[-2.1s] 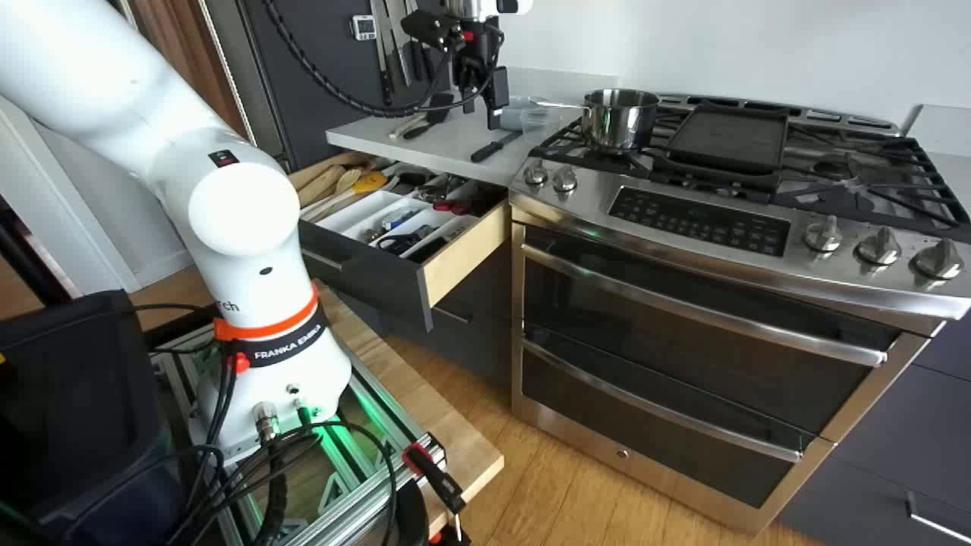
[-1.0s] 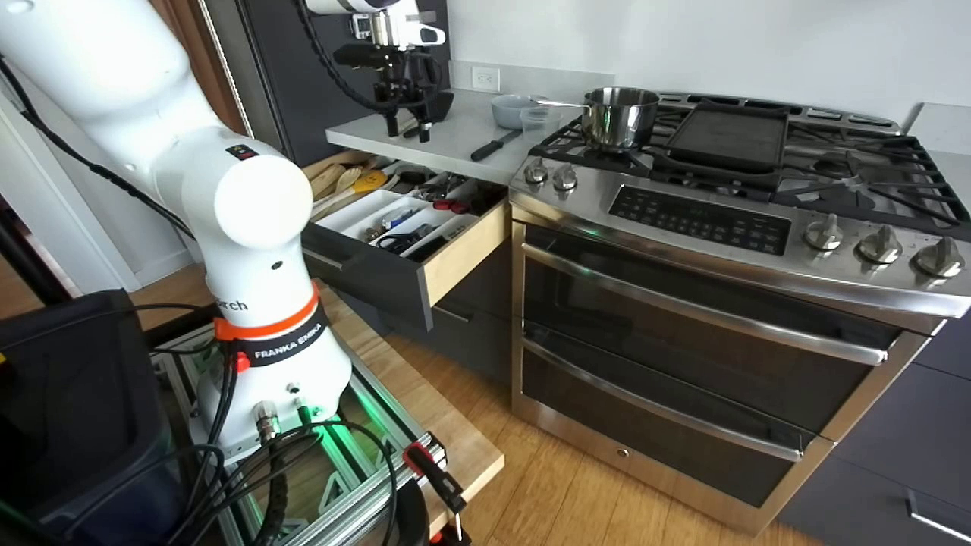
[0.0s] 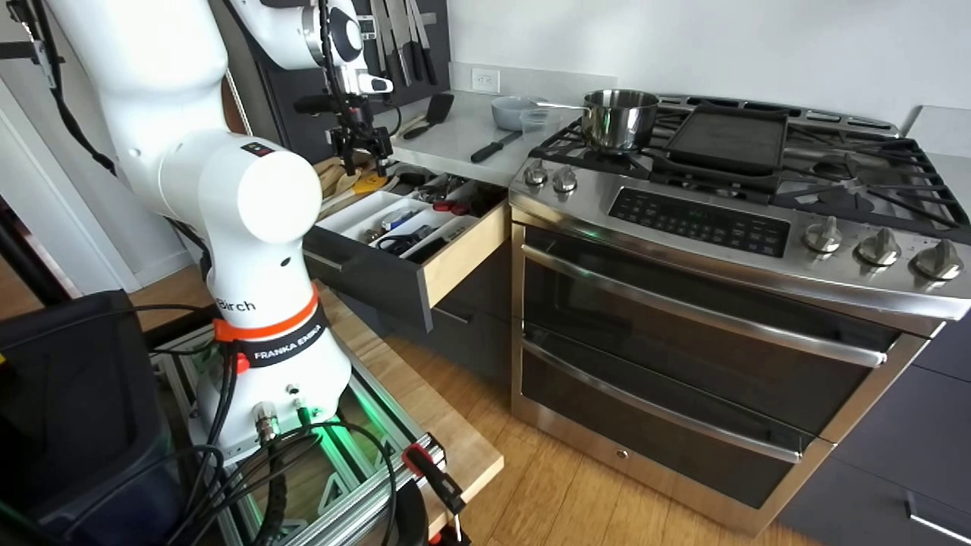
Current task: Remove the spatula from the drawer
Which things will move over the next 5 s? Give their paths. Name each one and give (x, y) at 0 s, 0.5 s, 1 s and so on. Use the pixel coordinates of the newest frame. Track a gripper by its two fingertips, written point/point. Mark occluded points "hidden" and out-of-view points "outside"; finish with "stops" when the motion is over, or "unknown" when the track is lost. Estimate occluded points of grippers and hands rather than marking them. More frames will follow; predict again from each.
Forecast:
small spatula with dark red handle: hidden hidden hidden hidden hidden hidden hidden hidden (353, 215) (352, 182) (351, 148)
gripper: (383, 176)/(354, 176) (379, 179)/(349, 178) (364, 194)/(341, 190) (359, 206)/(347, 203) (367, 216)/(351, 213) (367, 223)/(356, 221) (369, 225)/(358, 223) (368, 225)/(362, 224) (367, 215)/(361, 214) (364, 194)/(358, 194) (357, 158)/(350, 158)

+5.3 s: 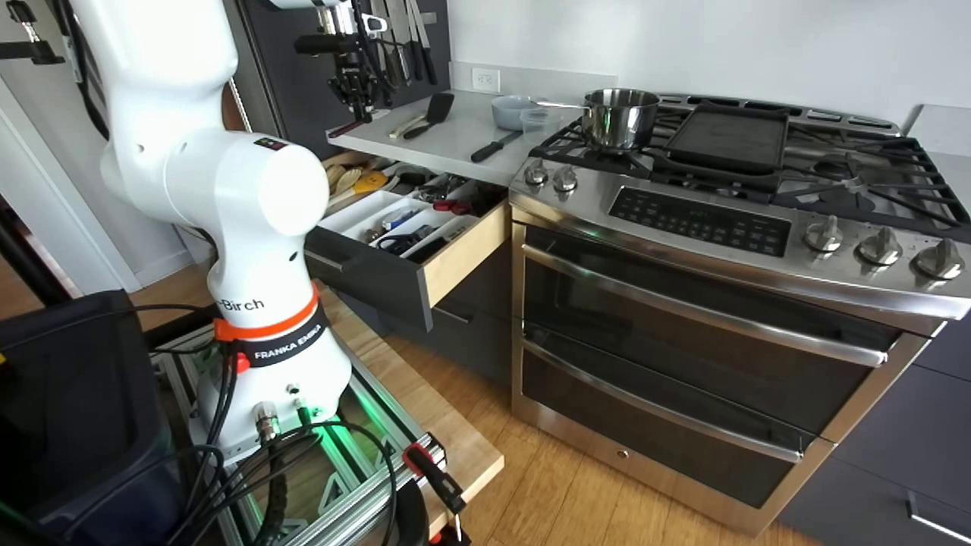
small spatula with dark red handle: (350, 126) (378, 126) (406, 126) (430, 129) (444, 136) (453, 137) stops
gripper: (370, 123)/(362, 123) (379, 111)/(372, 110) (418, 105)/(412, 106) (444, 123)/(438, 123) (457, 136)/(452, 135) (467, 134)/(461, 134) (468, 136)/(463, 136) (472, 129)/(455, 128) (462, 89)/(434, 89) (448, 35)/(418, 35) (435, 7)/(404, 7)

